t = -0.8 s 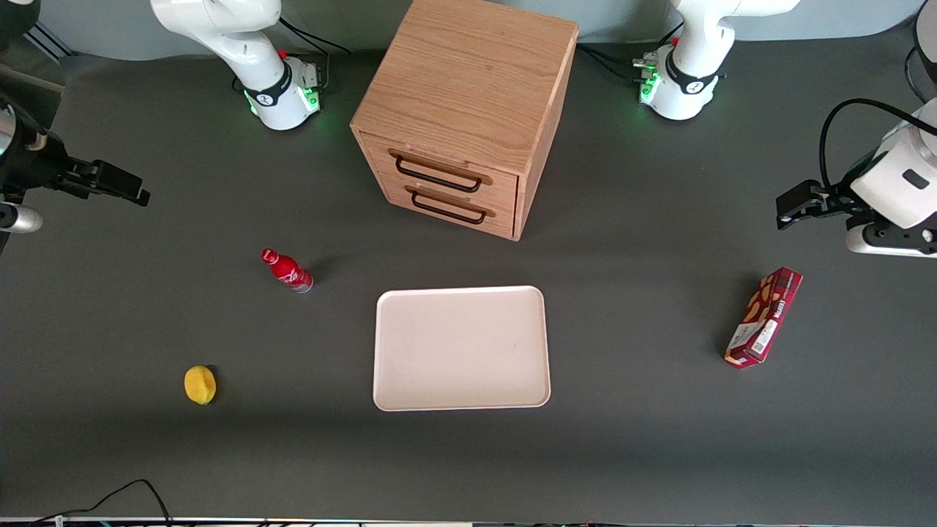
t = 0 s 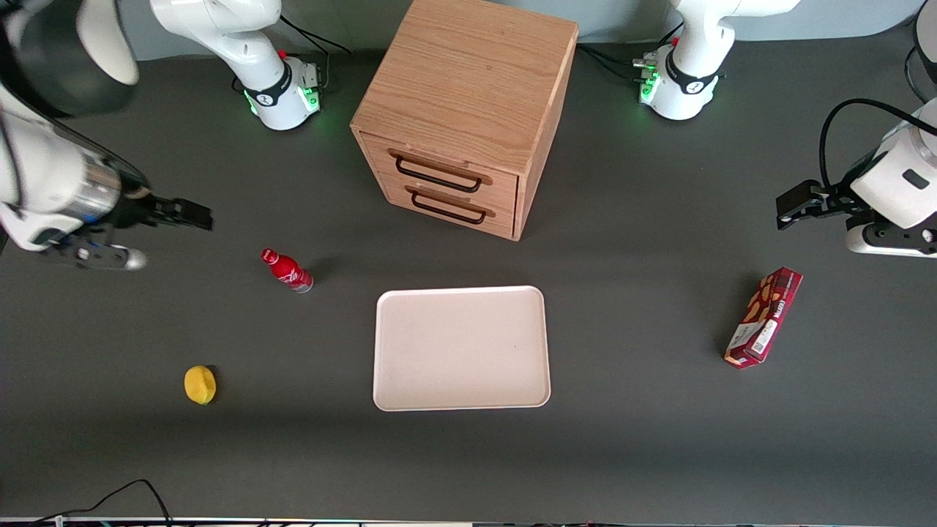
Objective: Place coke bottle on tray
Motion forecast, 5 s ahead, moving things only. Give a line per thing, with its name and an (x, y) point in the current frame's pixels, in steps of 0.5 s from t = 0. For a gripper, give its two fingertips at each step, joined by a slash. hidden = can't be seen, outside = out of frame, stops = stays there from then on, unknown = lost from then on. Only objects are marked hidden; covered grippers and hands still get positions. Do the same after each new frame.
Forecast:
red coke bottle: (290, 272) (290, 272) (290, 272) (287, 271) (242, 255) (282, 290) (361, 357) (386, 384) stops
gripper: (165, 224)/(214, 227) (246, 261)/(287, 263) (262, 262)/(290, 265) (269, 262)/(282, 263) (214, 244)/(230, 244) (239, 274)/(256, 276) (356, 361)/(370, 368) (366, 372)/(383, 381) (304, 318)/(350, 339) (152, 202)/(209, 210) (142, 189)/(192, 195)

